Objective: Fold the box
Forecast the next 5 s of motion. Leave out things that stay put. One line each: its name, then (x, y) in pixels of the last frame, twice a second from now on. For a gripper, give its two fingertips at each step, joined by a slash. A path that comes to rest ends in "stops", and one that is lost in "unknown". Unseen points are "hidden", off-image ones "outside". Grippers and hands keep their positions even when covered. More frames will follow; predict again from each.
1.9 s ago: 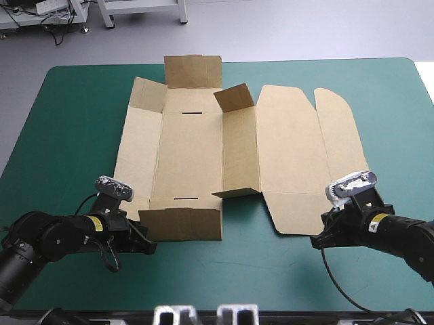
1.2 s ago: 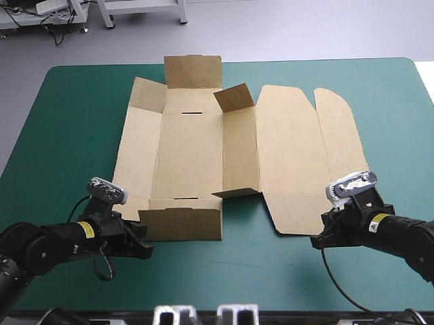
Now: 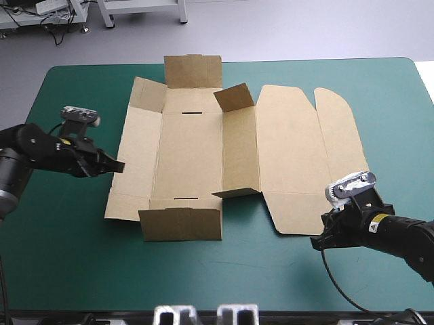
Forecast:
brown cardboard box: (234, 150) (234, 150) (234, 150) (234, 150) (243, 149) (254, 148) (262, 151) (254, 177) (246, 202) (238, 217) (234, 217)
left gripper: (124, 167)/(115, 162) (113, 168)/(108, 171) (120, 175)/(114, 180) (134, 174)/(129, 178) (145, 162)/(140, 165) (156, 147)/(151, 149) (166, 135)/(161, 136) (172, 134)/(169, 133) (179, 134)/(177, 130) (184, 138)/(184, 133) (187, 136)/(186, 131)
right gripper: (315, 238)/(323, 217) (316, 242)/(323, 221) (316, 243)/(323, 221) (316, 243)/(323, 221) (315, 241)/(323, 219) (315, 238)/(322, 215) (313, 227)/(321, 205) (307, 178)/(317, 161) (301, 129)/(313, 116) (304, 96)/(317, 89) (301, 91)/(312, 94)

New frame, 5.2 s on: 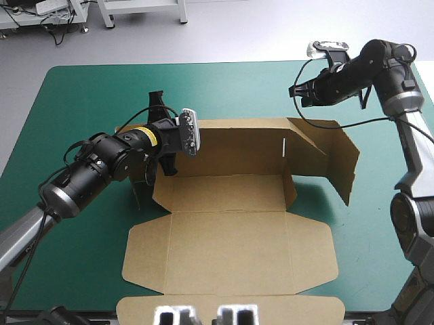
brown cardboard box: (234, 215) (229, 208) (224, 209) (221, 212) (220, 213) (219, 214) (219, 214) (220, 214) (226, 215) (232, 216) (225, 208)
left gripper: (187, 131)/(186, 126) (182, 130)/(181, 125) (182, 131)/(182, 126) (182, 131)/(182, 126) (182, 131)/(182, 126) (182, 131)/(182, 126) (183, 132)/(182, 126) (184, 134)/(182, 125) (191, 155)/(184, 121) (188, 164)/(177, 132) (169, 137)/(147, 106)
right gripper: (293, 94)/(303, 103) (285, 91)/(293, 102) (284, 101)/(294, 110) (288, 119)/(296, 128) (286, 152)/(295, 153) (280, 169)/(288, 181) (264, 177)/(279, 162) (262, 163)/(275, 159) (268, 165)/(275, 159) (267, 162)/(274, 156) (265, 148)/(272, 143)

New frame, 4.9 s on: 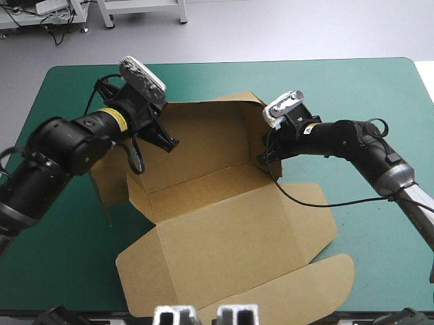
brown cardboard box: (220, 207) (253, 214) (261, 216) (264, 216) (257, 215) (249, 218) (249, 218) (249, 218) (252, 217) (270, 211) (269, 204)
left gripper: (171, 137)/(146, 107) (158, 135)/(152, 98) (130, 131)/(124, 111) (104, 129)/(94, 125) (104, 130)/(94, 127) (105, 130)/(95, 127) (109, 133)/(99, 129) (122, 147)/(112, 144) (121, 145)/(111, 142) (112, 138)/(103, 135) (132, 145)/(126, 142)
right gripper: (261, 148)/(268, 143) (287, 151)/(295, 146) (295, 148)/(303, 146) (299, 145)/(307, 144) (297, 147)/(306, 147) (297, 151)/(312, 151) (300, 134)/(315, 137) (299, 152)/(315, 152) (303, 156)/(312, 155) (309, 140)/(317, 139) (313, 133)/(321, 131)

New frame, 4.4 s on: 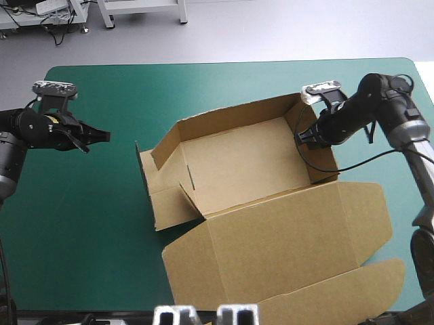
brown cardboard box: (270, 212) (269, 205) (269, 198) (269, 191) (275, 191) (261, 185) (245, 184) (245, 194) (244, 203) (242, 214) (242, 217)
left gripper: (109, 137)/(100, 134) (129, 144)/(122, 141) (148, 152)/(144, 148) (168, 159)/(166, 155) (184, 146)/(184, 142) (184, 146)/(183, 142) (189, 131)/(188, 126) (190, 136)/(185, 133) (191, 140)/(182, 140) (196, 144)/(185, 145) (199, 145)/(189, 147)
right gripper: (309, 142)/(317, 140) (312, 134)/(320, 132) (316, 126)/(324, 125) (320, 118)/(328, 117) (315, 117)/(324, 116) (297, 116)/(305, 114) (288, 112)/(296, 111) (288, 122)/(296, 122) (288, 132)/(297, 132) (289, 146)/(298, 146) (292, 151)/(300, 151)

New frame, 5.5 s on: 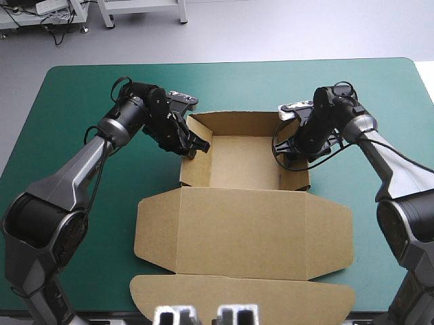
brown cardboard box: (244, 223) (246, 222) (248, 221) (249, 220) (249, 220) (249, 220) (256, 220) (300, 189) (334, 173) (351, 174) (361, 175)
left gripper: (201, 150)/(188, 155) (191, 140)/(177, 138) (180, 130)/(167, 121) (146, 151)/(136, 131) (122, 227)/(109, 208) (111, 262)/(98, 241) (111, 267)/(99, 244) (113, 268)/(102, 245) (114, 266)/(103, 244) (115, 263)/(104, 240) (117, 259)/(106, 236)
right gripper: (287, 158)/(303, 159) (288, 141)/(304, 144) (289, 125)/(304, 129) (302, 135)/(319, 131) (297, 144)/(315, 147) (289, 149)/(304, 153) (285, 146)/(296, 146) (329, 113)/(338, 112) (372, 95)/(382, 95) (401, 94)/(413, 96) (397, 82)/(413, 86)

